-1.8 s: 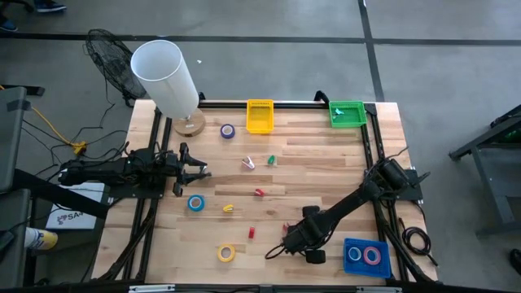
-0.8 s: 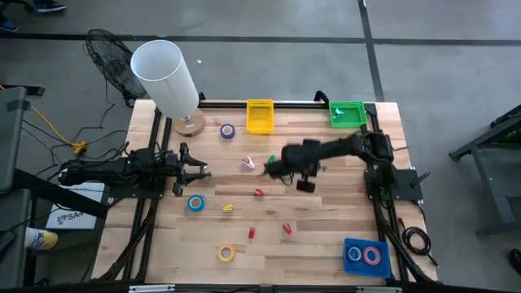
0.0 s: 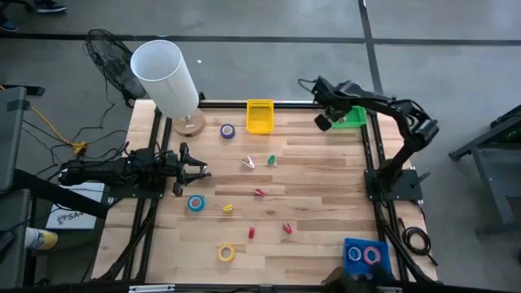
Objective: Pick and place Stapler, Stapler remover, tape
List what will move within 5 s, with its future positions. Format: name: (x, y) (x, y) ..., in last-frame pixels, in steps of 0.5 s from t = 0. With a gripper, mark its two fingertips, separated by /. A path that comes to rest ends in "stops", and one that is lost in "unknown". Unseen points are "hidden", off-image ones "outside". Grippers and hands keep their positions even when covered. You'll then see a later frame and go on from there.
small pale green stapler: (343, 119) (349, 110) (349, 114) (349, 118) stops
robot's right gripper: (336, 115)/(338, 114) (343, 105)/(346, 104) (344, 106)/(347, 104) (334, 111)/(338, 108) (316, 125)/(319, 122) (304, 147)/(306, 143) (300, 183)/(302, 179) (302, 214)/(304, 210) (302, 240)/(302, 239) (298, 245)/(299, 241) (291, 237)/(295, 227)

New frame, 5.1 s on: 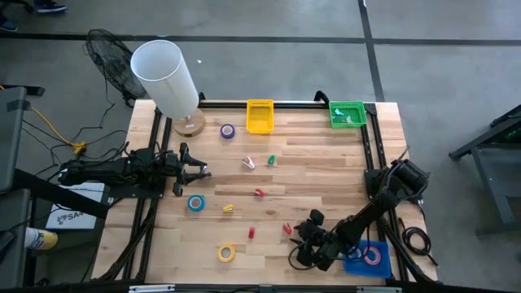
red staple remover: (287, 229) (287, 229) (288, 226) (288, 225) (289, 225) (289, 225) (282, 208) (274, 162) (268, 136) (263, 116) (259, 112)
robot's right gripper: (290, 234)/(294, 224) (287, 231)/(291, 221) (286, 225)/(290, 215) (291, 227)/(294, 218) (293, 230)/(295, 222) (294, 229)/(295, 224) (285, 214)/(286, 212) (273, 162)/(274, 160) (270, 126)/(271, 124) (263, 114)/(264, 112) (258, 114)/(258, 112)

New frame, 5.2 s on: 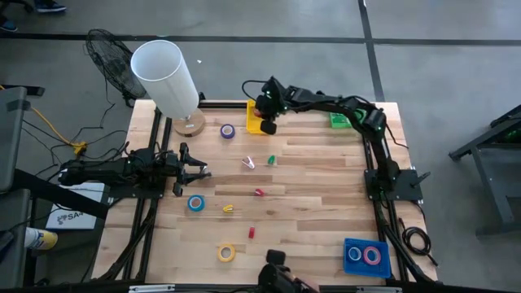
robot's right gripper: (259, 116)/(260, 114) (262, 118)/(263, 113) (268, 126)/(267, 120) (270, 144)/(267, 139) (273, 155)/(268, 151) (274, 157)/(269, 154) (276, 159)/(271, 155) (274, 163)/(270, 160) (272, 161)/(270, 160) (264, 142)/(262, 140) (256, 121)/(255, 118)

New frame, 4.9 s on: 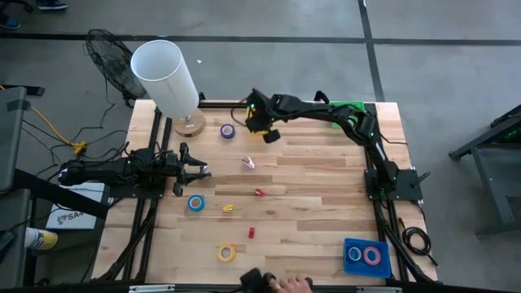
robot's left gripper: (207, 165)/(206, 175) (207, 165)/(206, 175) (207, 165)/(206, 175) (207, 165)/(206, 175) (207, 165)/(206, 174) (207, 164)/(206, 174) (206, 153)/(207, 162) (220, 151)/(222, 160) (230, 134)/(233, 142) (229, 130)/(232, 138) (227, 132)/(227, 140)
robot's right gripper: (256, 124)/(254, 121) (256, 117)/(257, 114) (258, 118)/(259, 115) (259, 120)/(261, 115) (262, 118)/(263, 111) (279, 114)/(280, 107) (291, 116)/(293, 108) (284, 124)/(285, 116) (295, 143)/(296, 135) (307, 155)/(308, 148) (307, 162)/(308, 154)

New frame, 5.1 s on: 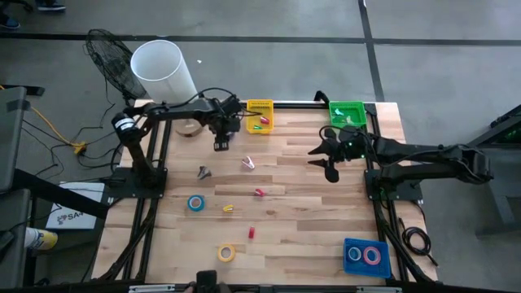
purple tape roll: (227, 131) (227, 131) (227, 131) hidden (246, 147) (265, 153) (274, 155) (275, 153) stops
robot's left gripper: (226, 131)/(226, 138) (226, 129)/(226, 137) (227, 133)/(227, 140) (227, 144)/(226, 145) (245, 155)/(245, 157) (265, 160)/(264, 161) (274, 160)/(273, 162) (275, 159)/(274, 161) (278, 158)/(277, 160) stops
robot's right gripper: (307, 162)/(307, 155) (307, 163)/(307, 155) (307, 163)/(307, 155) (307, 163)/(307, 155) (302, 162)/(302, 154) (288, 157)/(289, 148) (279, 156)/(280, 147) (279, 153)/(281, 145) (280, 148)/(282, 140) stops

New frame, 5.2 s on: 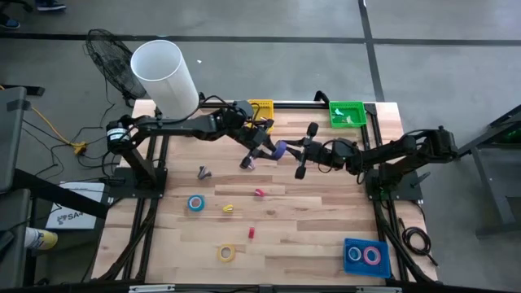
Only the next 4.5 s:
purple tape roll: (278, 150) (282, 149) (295, 158) (310, 169) hidden hidden hidden hidden hidden hidden
robot's left gripper: (280, 154)/(278, 159) (273, 140)/(270, 152) (259, 146)/(256, 158) (252, 150)/(250, 162) (251, 151)/(248, 163) (249, 156)/(245, 168) stops
robot's right gripper: (280, 145)/(281, 143) (281, 145)/(281, 144) (292, 150)/(293, 149) (327, 174)/(327, 173) (352, 219)/(352, 218) (374, 248)/(375, 247) (382, 250)/(383, 248) (378, 250)/(379, 248) (374, 250)/(375, 248) (372, 252)/(373, 250)

